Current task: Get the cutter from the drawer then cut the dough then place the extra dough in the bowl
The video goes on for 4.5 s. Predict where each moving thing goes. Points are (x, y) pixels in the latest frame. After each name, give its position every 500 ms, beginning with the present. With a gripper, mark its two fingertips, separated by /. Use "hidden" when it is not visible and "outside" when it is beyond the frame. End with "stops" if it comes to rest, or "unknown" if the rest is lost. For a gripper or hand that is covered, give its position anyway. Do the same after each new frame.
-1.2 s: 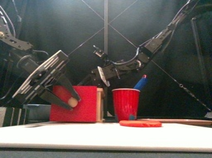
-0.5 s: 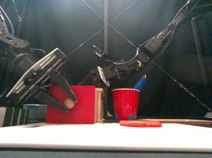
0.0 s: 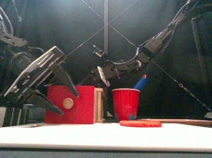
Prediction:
round metal dough cutter: hidden hidden hidden hidden hidden hidden hidden hidden (75, 82) (105, 60)
robot's left gripper: (59, 107)/(77, 86) (48, 88)/(65, 65) (57, 48)/(55, 26) (60, 46)/(57, 33) (60, 42)/(57, 29) (58, 34)/(52, 22) (54, 36)/(47, 23) (54, 36)/(46, 23) (54, 40)/(48, 27) (55, 48)/(53, 35)
robot's right gripper: (77, 87)/(77, 87) (76, 86)/(76, 86) (75, 82)/(75, 82) (74, 59)/(74, 59) (75, 61)/(81, 71) (74, 79)/(80, 85) (73, 88)/(79, 93) (74, 90)/(78, 92) (72, 61)/(75, 65) (107, 40)/(107, 46)

